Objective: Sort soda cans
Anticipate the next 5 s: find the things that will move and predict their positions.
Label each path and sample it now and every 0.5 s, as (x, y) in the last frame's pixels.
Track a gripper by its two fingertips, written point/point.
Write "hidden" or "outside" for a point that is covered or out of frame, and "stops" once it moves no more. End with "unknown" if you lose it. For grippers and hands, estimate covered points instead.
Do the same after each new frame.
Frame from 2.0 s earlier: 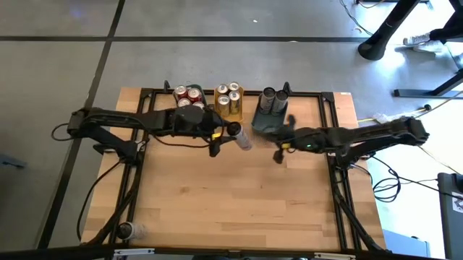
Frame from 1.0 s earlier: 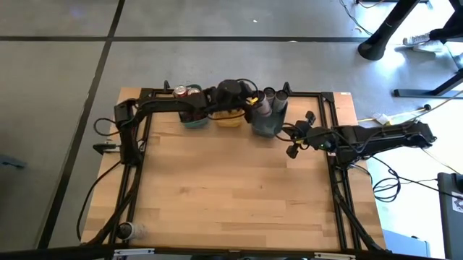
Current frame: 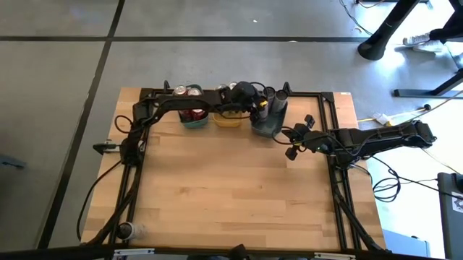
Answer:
robot's left gripper: (258, 100)/(263, 108) (258, 102)/(263, 110) (256, 99)/(263, 110) (257, 100)/(263, 114) (241, 135)/(241, 153) (208, 162)/(210, 181) (183, 180)/(186, 199) (164, 196)/(168, 216) (138, 214)/(147, 232) (127, 221)/(132, 241) (125, 220)/(130, 240)

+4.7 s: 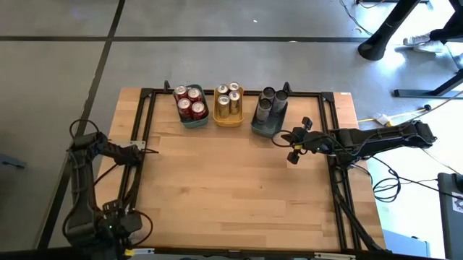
silver can with black top: hidden hidden hidden hidden hidden hidden hidden (247, 149) (260, 134) (273, 119) hidden
robot's left gripper: (126, 220)/(129, 241) (125, 220)/(129, 240) (124, 223)/(127, 243) (135, 221)/(139, 234) (164, 199)/(167, 212) (208, 160)/(209, 174) (234, 146)/(233, 160) (246, 141)/(244, 155) (257, 122)/(258, 136) (268, 109)/(271, 122) (271, 98)/(274, 110)
robot's right gripper: (281, 137)/(282, 136) (281, 137)/(281, 137) (281, 137)/(281, 137) (281, 137)/(281, 137) (279, 143)/(279, 143) (273, 154)/(273, 154) (258, 160)/(258, 160) (257, 156)/(257, 156) (285, 143)/(285, 143) (297, 131)/(297, 131) (299, 131)/(299, 131)

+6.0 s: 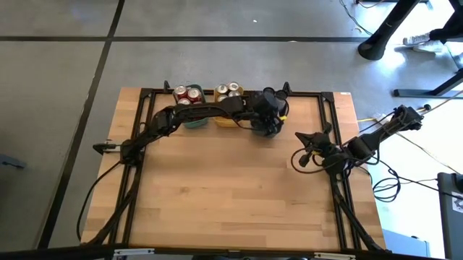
robot's left gripper: (270, 107)/(274, 118) (269, 107)/(274, 119) (271, 107)/(276, 119) (270, 106)/(275, 118) (270, 108)/(275, 119) (268, 106)/(275, 120) (271, 104)/(277, 121) (262, 92)/(270, 110) (232, 100)/(240, 118) (191, 113)/(202, 127) (171, 121)/(184, 132)
robot's right gripper: (296, 134)/(296, 134) (295, 135)/(295, 135) (295, 135)/(295, 135) (295, 135)/(295, 135) (295, 136)/(295, 135) (295, 136)/(295, 136) (295, 136)/(295, 136) (294, 135)/(295, 135) (296, 127)/(297, 127) (294, 124)/(294, 123) (290, 118)/(290, 118)

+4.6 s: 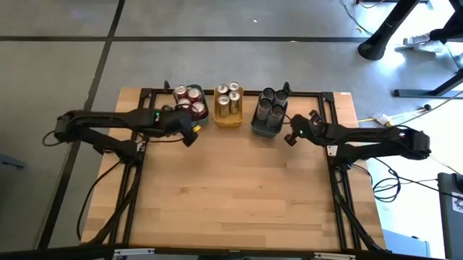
silver can with black top: (263, 110) (261, 109) (258, 107) (256, 106) (255, 107) (251, 108) stops
silver can with black top: (275, 116) (272, 115) (270, 113) (268, 112) (267, 113) (263, 113) stops
dark gray basket: (269, 118) (267, 116) (264, 114) (262, 113) (261, 113) (257, 114) stops
robot's left gripper: (184, 116)/(195, 129) (171, 121)/(184, 132) (171, 122)/(185, 132) (171, 122)/(185, 132) (175, 121)/(189, 131) (175, 119)/(189, 130) (162, 118)/(178, 127) (176, 120)/(189, 131) (182, 122)/(194, 134) (160, 114)/(177, 118) (164, 118)/(180, 122)
robot's right gripper: (293, 123)/(293, 122) (288, 117)/(289, 117) (282, 110)/(282, 110) (276, 103)/(276, 103) (277, 102)/(277, 101) (272, 101)/(272, 101) (275, 97)/(275, 97) (280, 102)/(280, 102) (278, 116)/(278, 116) (274, 122)/(274, 121) (273, 124)/(273, 124)

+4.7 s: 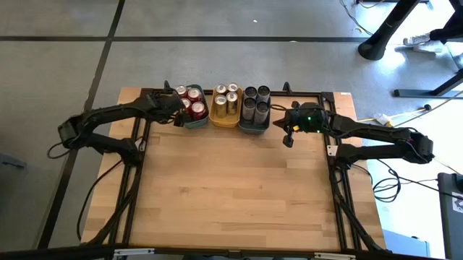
robot's left gripper: (159, 115)/(176, 119) (174, 120)/(187, 127) (188, 118)/(197, 128) (190, 121)/(195, 129) (193, 124)/(193, 125) (195, 130)/(195, 130) (195, 134)/(195, 134) (192, 126)/(192, 126) (198, 124)/(198, 124) (199, 123)/(199, 125) (201, 118)/(201, 125)

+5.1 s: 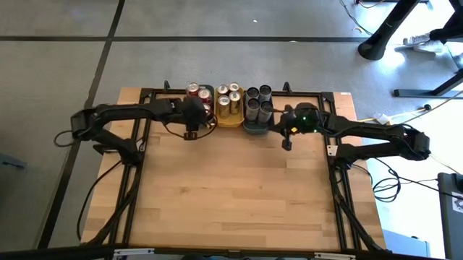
robot's left gripper: (200, 117)/(200, 124) (195, 115)/(197, 122) (195, 116)/(197, 124) (196, 116)/(198, 123) (199, 118)/(201, 123) (200, 137)/(200, 137) (193, 146)/(193, 146) (190, 148)/(190, 148) (191, 144)/(191, 144) (191, 147)/(191, 147) (186, 149)/(186, 150)
robot's right gripper: (269, 129)/(269, 129) (258, 140)/(258, 140) (259, 129)/(259, 129) (256, 125)/(256, 125) (264, 130)/(264, 130) (287, 138)/(287, 138) (292, 142)/(292, 142) (291, 133)/(291, 133) stops

